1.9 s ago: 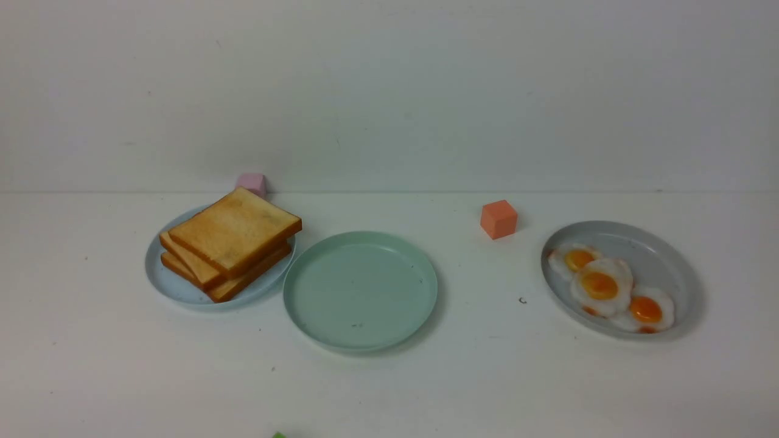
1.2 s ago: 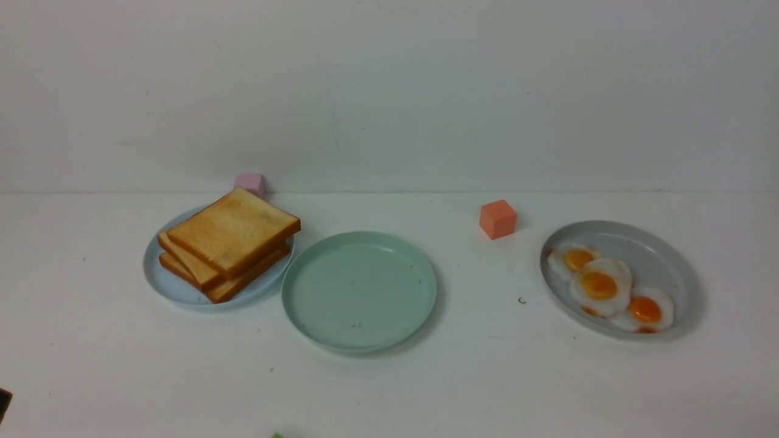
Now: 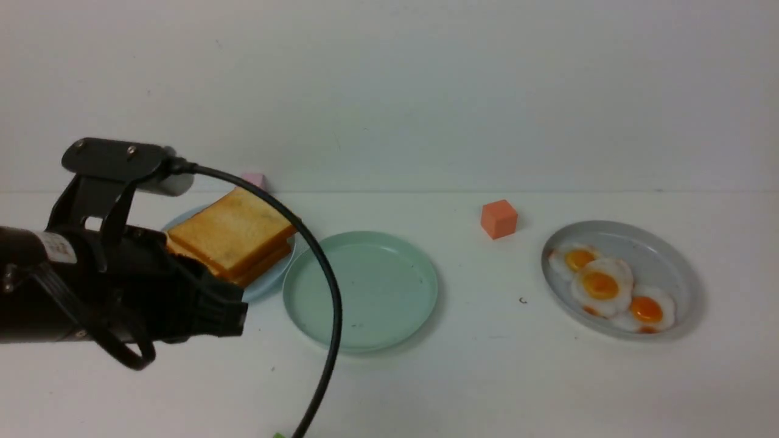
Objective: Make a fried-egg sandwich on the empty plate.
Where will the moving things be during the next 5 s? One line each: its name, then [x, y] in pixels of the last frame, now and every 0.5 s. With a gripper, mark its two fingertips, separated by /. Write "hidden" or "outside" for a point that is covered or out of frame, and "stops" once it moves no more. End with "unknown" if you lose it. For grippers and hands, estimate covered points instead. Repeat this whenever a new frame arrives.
toast slice: [235, 231] [235, 231] [235, 231] [235, 231] [235, 231] [234, 230] [225, 206] [288, 242] [350, 279] [364, 289] [364, 294]
robot's left gripper: [234, 300]/[234, 300] [242, 253]/[242, 253] [240, 270]/[240, 270] [238, 234]/[260, 254] [238, 229]/[268, 256] [236, 240]/[257, 258] [237, 223]/[243, 229] [283, 192]/[290, 198] [359, 301]/[364, 308] [369, 298]/[375, 311] [354, 289]/[376, 316]

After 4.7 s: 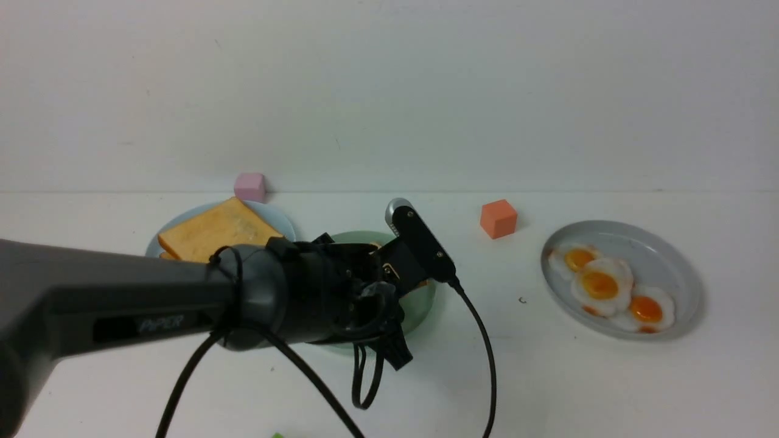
fried egg: [601, 286] [601, 286] [601, 286] [601, 286] [601, 286] [601, 286] [601, 286] [601, 285] [597, 283] [606, 249] [600, 213]
fried egg: [582, 264] [582, 264] [582, 264] [582, 264] [582, 264] [582, 264] [582, 264] [582, 264] [580, 263] [586, 264] [600, 269]
fried egg: [640, 309] [640, 309] [640, 309] [640, 309] [640, 309] [640, 309] [640, 309] [640, 309] [636, 308] [642, 309] [657, 311]
gray plate: [620, 279] [620, 279] [620, 279] [620, 279] [620, 279] [620, 279] [620, 279] [619, 279] [616, 278] [622, 279] [637, 282]
robot's left gripper: [363, 293]/[377, 315] [362, 281]/[386, 309] [397, 280]/[415, 299] [357, 297]/[357, 297] [268, 370]/[268, 370] [373, 357]/[373, 357] [290, 265]/[290, 265] [330, 280]/[330, 280] [330, 280]/[330, 280] [330, 280]/[330, 280] [312, 249]/[312, 249]
robot's right gripper: outside outside outside [709, 315]/[717, 309] [664, 269]/[673, 269] [609, 268]/[642, 278] [602, 252]/[635, 264] [592, 260]/[624, 273] [596, 263]/[616, 271] [616, 250]/[622, 252] [602, 155]/[608, 157]

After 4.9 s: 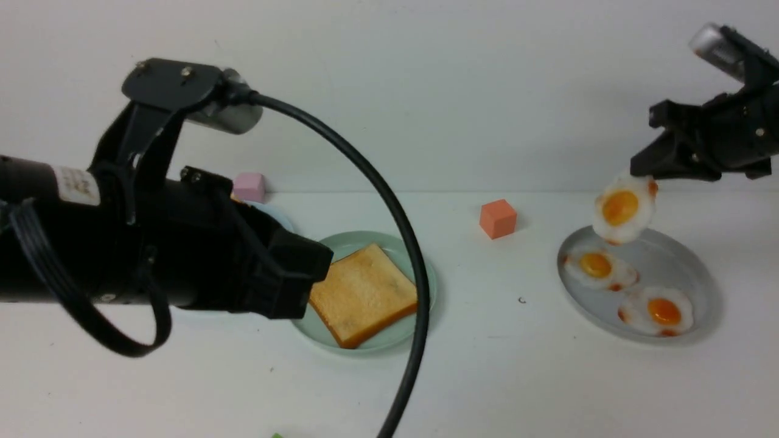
fried egg: [624, 207] [501, 239] [377, 272] [356, 284] [361, 292] stops
robot's left gripper: [323, 265]/[323, 265] [204, 250]/[204, 250] [176, 306]/[176, 306] [173, 294]/[173, 294] [169, 293]/[169, 294] [279, 345]/[280, 345] [222, 279]/[223, 279] [228, 293]/[229, 294] [213, 281]/[214, 282] [192, 247]/[210, 255] [202, 258]/[224, 274]
robot's right gripper: [633, 169]/[639, 172] [405, 206]/[410, 208] [360, 238]/[365, 242] [359, 248]/[374, 259] [413, 217]/[442, 225] [641, 204]/[645, 203] [759, 261]/[760, 260] [733, 261]/[734, 260] [722, 259]/[723, 257] [718, 271]/[720, 268] [718, 277]/[720, 273]

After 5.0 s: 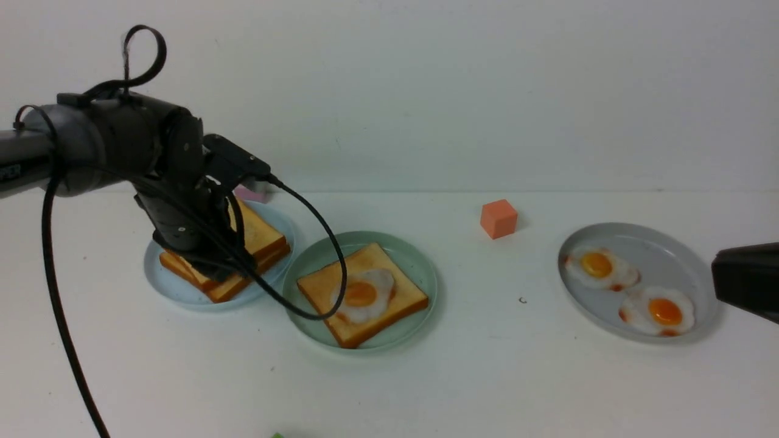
toast slice: [223, 242] [223, 241] [219, 224] [272, 221] [365, 259] [369, 280] stops
robot's left gripper: [202, 258]/[224, 274] [205, 266]/[229, 285] [212, 269]/[219, 275] [243, 206]/[248, 209] [349, 300]/[352, 304] [351, 321]/[354, 325] [348, 318]/[354, 330] [339, 283]/[363, 316] [318, 120]/[327, 126] [123, 329]/[123, 329] outside
robot's right gripper: [718, 277]/[720, 273] [718, 277]/[721, 273] [718, 281]/[721, 276] [730, 274]/[735, 269] [753, 304]/[757, 298] [754, 307]/[759, 301] [754, 307]/[759, 301] [754, 307]/[759, 301] [758, 305]/[764, 297] [763, 303]/[764, 302] [765, 328]/[765, 328]

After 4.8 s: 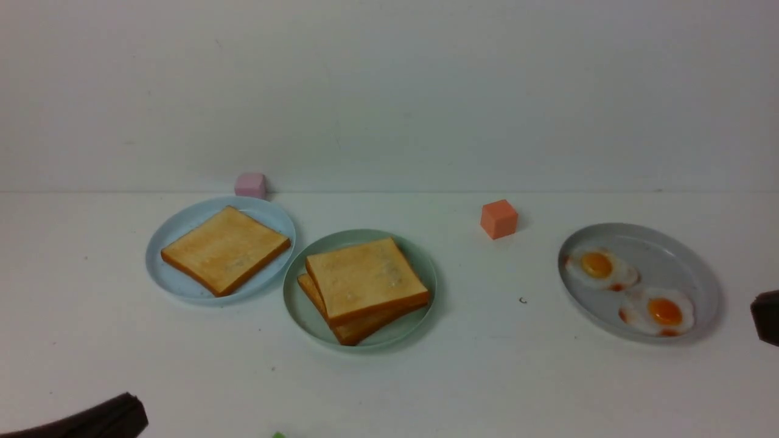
robot's left gripper: [136, 409]/[136, 409] outside outside outside outside outside outside outside outside stops
robot's right gripper: [763, 315]/[763, 315] [764, 329]/[765, 329] outside outside outside outside stops

